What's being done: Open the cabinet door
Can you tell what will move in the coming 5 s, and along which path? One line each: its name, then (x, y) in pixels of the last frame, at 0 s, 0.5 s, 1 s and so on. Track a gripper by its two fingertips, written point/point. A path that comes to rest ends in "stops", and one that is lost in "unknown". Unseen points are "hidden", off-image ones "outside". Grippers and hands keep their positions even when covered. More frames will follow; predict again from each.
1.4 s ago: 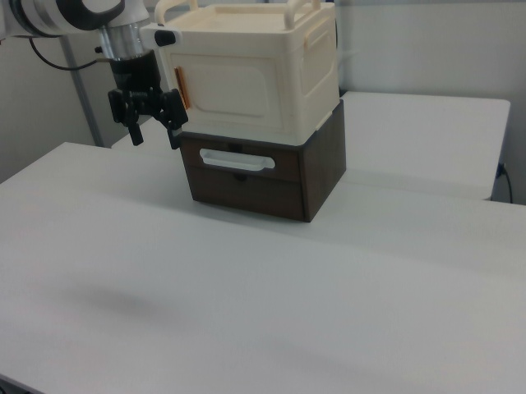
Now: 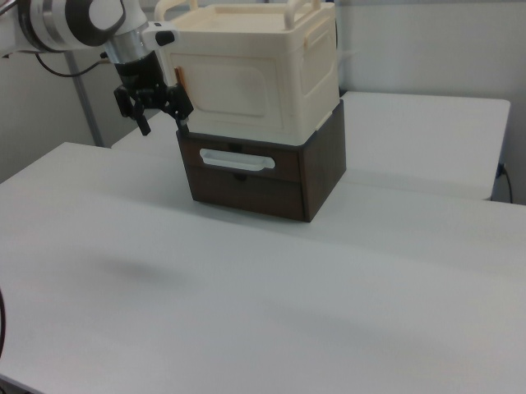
cream cabinet door with orange handle: (228, 90) (228, 90) (228, 90) (228, 90) (228, 90) (228, 90) (228, 90) (228, 90) (224, 94) (220, 100) (220, 106)
gripper: (185, 135)/(150, 135) (192, 101)/(160, 99) (188, 87)/(157, 85) (190, 83)/(167, 85) (186, 84)/(175, 85) (186, 86)/(176, 87) (188, 87)/(178, 87) (183, 85)/(179, 85) (177, 91)/(173, 91) (171, 126)/(155, 124) (159, 126)/(127, 124)

